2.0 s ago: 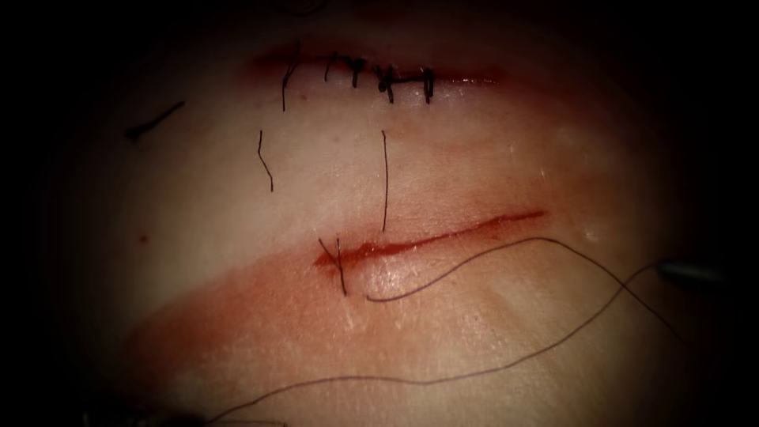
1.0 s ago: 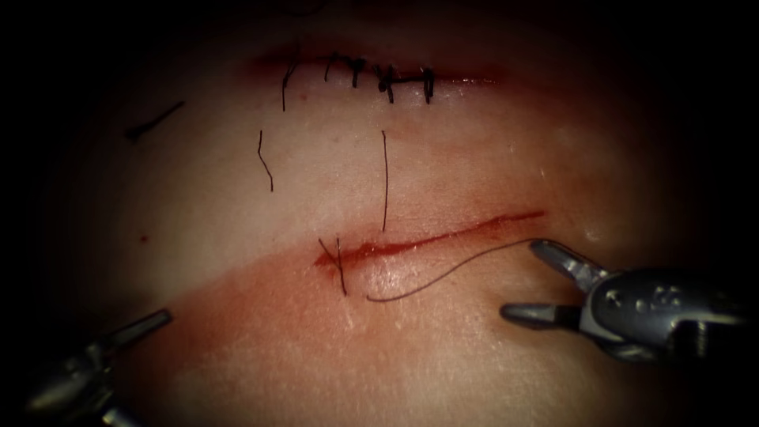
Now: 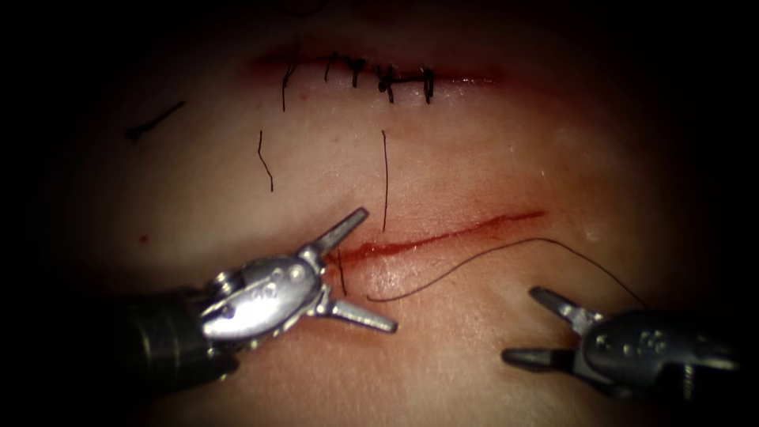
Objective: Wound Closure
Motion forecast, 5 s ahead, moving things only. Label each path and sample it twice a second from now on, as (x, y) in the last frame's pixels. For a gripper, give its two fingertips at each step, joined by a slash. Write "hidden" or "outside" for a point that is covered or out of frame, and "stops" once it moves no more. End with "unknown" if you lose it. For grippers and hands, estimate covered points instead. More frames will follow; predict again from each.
black suture thread: (480, 261) (480, 261) (480, 261) (480, 261) (480, 261) (480, 261) (438, 276) (396, 291) (353, 306) (353, 306) (352, 296)
left gripper: (365, 212)/(395, 327) (584, 212)/(601, 305) (596, 230)/(600, 297) (618, 251)/(615, 307) (620, 269)/(615, 312) (625, 281)/(624, 288) (535, 304)/(534, 313) (445, 327)/(444, 337) (355, 350)/(355, 362) (344, 347)/(344, 361) (334, 309)/(334, 323)
right gripper: (531, 291)/(503, 356) (624, 352)/(596, 410) (672, 371)/(650, 425) (656, 376)/(640, 425) (644, 381)/(629, 425) (639, 385)/(626, 425) (593, 299)/(572, 345) (547, 212)/(518, 264) (500, 125)/(464, 183) (356, 191)/(330, 249) (295, 236)/(275, 290)

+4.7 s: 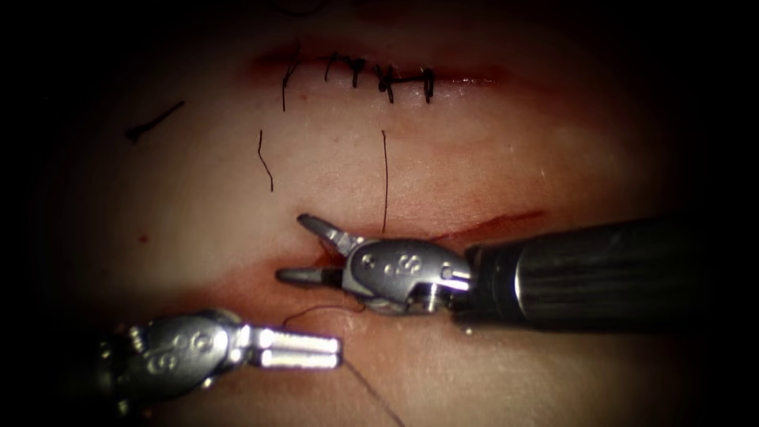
black suture thread: (353, 306) (352, 289) (358, 270) (370, 263) (389, 261) (396, 262) (402, 263) (409, 263) (412, 267) (411, 270) (403, 278)
left gripper: (339, 346)/(339, 361) (331, 284)/(330, 299) (342, 221)/(340, 232) (374, 187)/(374, 198) (384, 183)/(384, 192) (375, 192)/(375, 202) (366, 202)/(366, 211) (357, 211)/(357, 221) (351, 232)/(351, 242) (342, 252)/(342, 262) (345, 263)/(345, 272)
right gripper: (299, 218)/(276, 275) (293, 247)/(274, 300) (288, 256)/(276, 312) (293, 281)/(287, 336) (295, 310)/(304, 365) (312, 298)/(317, 337) (329, 286)/(330, 309) (345, 274)/(344, 281) (364, 242)/(362, 249) (372, 233)/(370, 240) (366, 245)/(364, 251)

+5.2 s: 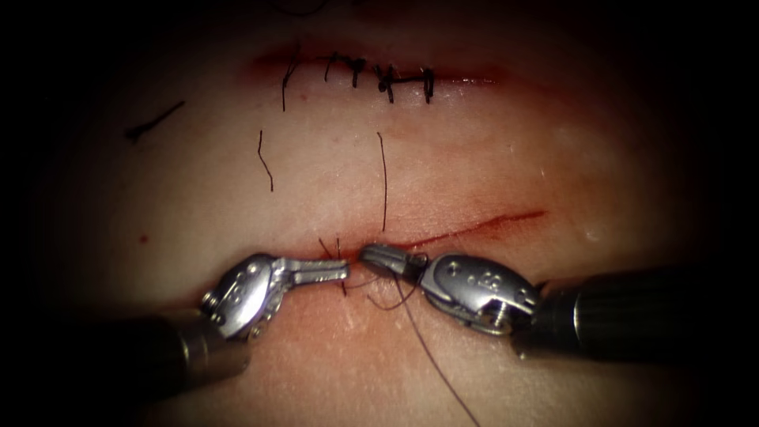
black suture thread: (400, 282) (396, 286) (393, 289) (397, 286) (419, 277) (430, 274) (424, 272) (415, 268) (409, 262) stops
left gripper: (347, 266)/(347, 275) (361, 290)/(361, 299) (374, 312)/(374, 323) (385, 289)/(384, 301) (409, 255)/(405, 316) (441, 247)/(433, 335) (449, 240)/(443, 297) (442, 228)/(442, 238) (429, 189)/(429, 199) (413, 170)/(413, 180) (392, 191)/(392, 199)
right gripper: (363, 250)/(361, 256) (363, 238)/(353, 256) (362, 221)/(339, 257) (352, 232)/(327, 274) (346, 244)/(323, 287) (338, 246)/(317, 289) (333, 249)/(312, 293) (333, 251)/(310, 298) (324, 267)/(305, 315) (322, 272)/(306, 321) (334, 255)/(317, 307)

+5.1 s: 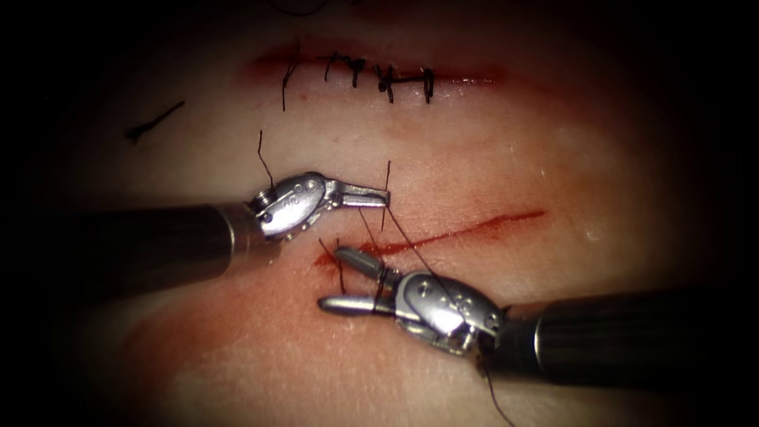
black suture thread: (406, 267) (406, 273) (398, 288) (395, 288) (391, 288) (395, 284) (396, 279) (396, 273) (402, 275) (390, 268) (376, 261)
left gripper: (388, 195)/(388, 203) (365, 223)/(364, 231) (359, 264)/(358, 274) (360, 267)/(359, 277) (361, 270)/(359, 280) (369, 253)/(368, 262) (371, 247)/(371, 257) (370, 250)/(370, 260) (349, 209)/(349, 218) (354, 165)/(354, 174) (362, 130)/(362, 138)
right gripper: (337, 251)/(319, 304) (369, 237)/(351, 287) (368, 235)/(349, 282) (382, 218)/(353, 258) (397, 200)/(358, 234) (392, 177)/(351, 206) (392, 161)/(348, 187) (395, 149)/(350, 173) (366, 183)/(353, 191) (361, 230)/(353, 235) (363, 278)/(356, 283)

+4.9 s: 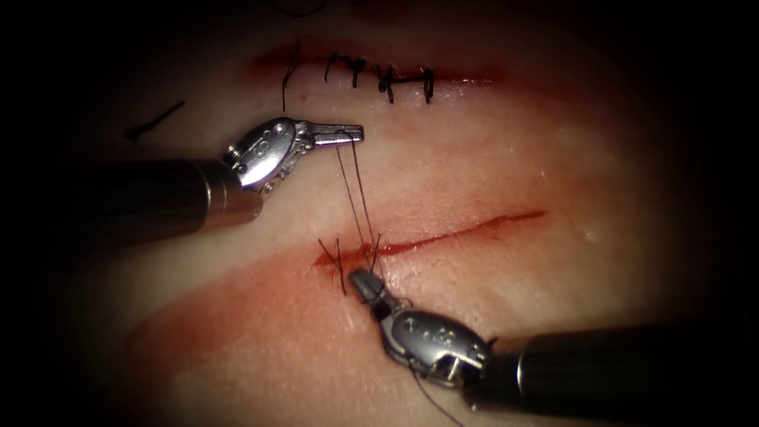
black suture thread: (377, 261) (372, 261) (372, 251) (374, 238) (375, 225) (370, 219) (378, 225) (379, 228) (378, 232) (386, 233) (396, 236)
left gripper: (363, 129)/(363, 138) (361, 133)/(361, 142) (364, 96)/(365, 103) (369, 48)/(370, 55) (374, 0)/(375, 6) outside outside outside outside outside (339, 22)/(341, 28)
right gripper: (361, 270)/(353, 275) (375, 308)/(368, 313) (378, 325)/(371, 329) (378, 336)/(370, 341) (377, 348)/(370, 352) (378, 345)/(370, 350) (382, 364)/(375, 369) (387, 371)/(379, 376) (388, 385)/(380, 390) (401, 394)/(383, 407) (470, 382)/(432, 412)

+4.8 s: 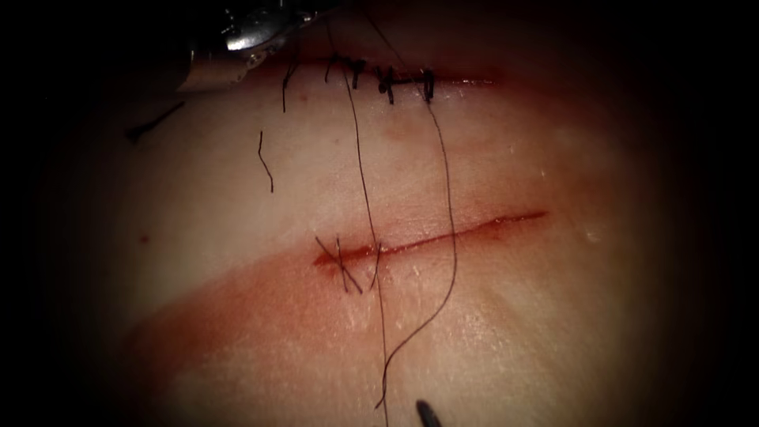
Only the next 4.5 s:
black suture thread: (397, 231) (394, 243) (382, 259) (375, 268) (376, 280) (377, 294) (397, 297) (390, 292) (395, 288) (400, 285)
left gripper: (350, 0)/(352, 4) (323, 56)/(325, 64) (306, 143)/(306, 155) (296, 176)/(296, 189) (314, 209)/(315, 222) (338, 254)/(339, 267) (346, 272)/(349, 283) (321, 249)/(323, 260) (333, 235)/(334, 246) (344, 222)/(345, 231)
right gripper: (420, 402)/(385, 425) (544, 351)/(502, 391) (489, 218)/(456, 258) (401, 171)/(378, 211) (351, 181)/(331, 220) (317, 187)/(299, 223) (318, 173)/(310, 205) (344, 217)/(357, 249) (342, 244)/(356, 270) (340, 272)/(356, 292)

